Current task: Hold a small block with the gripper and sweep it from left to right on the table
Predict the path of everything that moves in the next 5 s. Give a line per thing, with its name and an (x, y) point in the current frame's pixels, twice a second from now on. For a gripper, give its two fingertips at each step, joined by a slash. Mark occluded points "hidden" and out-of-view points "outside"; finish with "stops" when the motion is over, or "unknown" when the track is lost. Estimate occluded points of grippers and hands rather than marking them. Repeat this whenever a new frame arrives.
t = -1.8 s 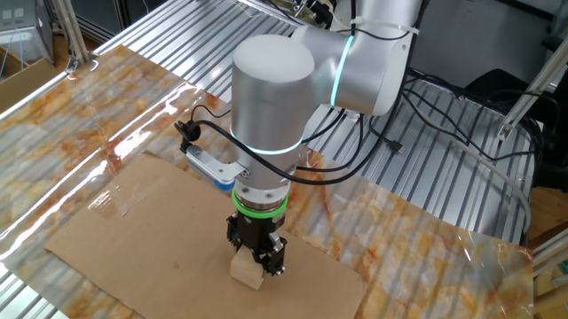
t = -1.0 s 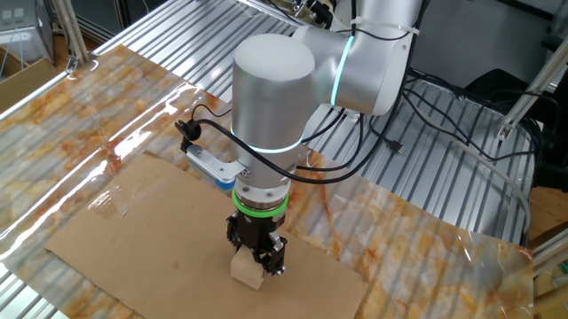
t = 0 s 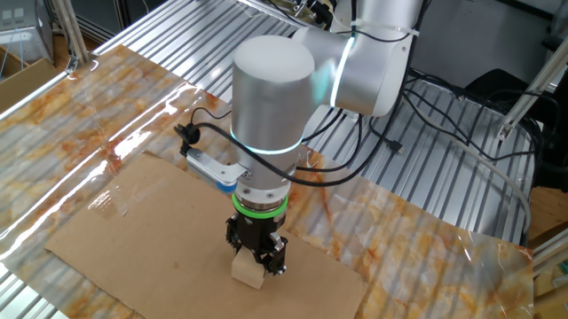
small wooden block: (251, 267) (251, 267) (251, 267) (251, 267) (259, 270) (269, 276) (286, 280) (302, 283) (313, 285) (324, 288) (335, 290)
gripper: (267, 274)/(242, 256) (268, 273)/(240, 257) (268, 274)/(241, 259) (268, 274)/(241, 259) (274, 277)/(248, 262) (288, 283)/(262, 268) (303, 288)/(276, 272) (318, 291)/(292, 275) (331, 293)/(305, 277) (346, 297)/(320, 279) (351, 299)/(325, 280)

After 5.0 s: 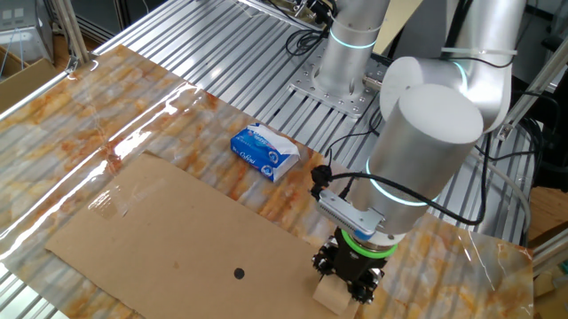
gripper: (351, 299)/(325, 280) (350, 299)/(325, 279) (356, 304)/(322, 276) (362, 292)/(326, 261) (362, 295)/(327, 266) (359, 297)/(323, 265) stops

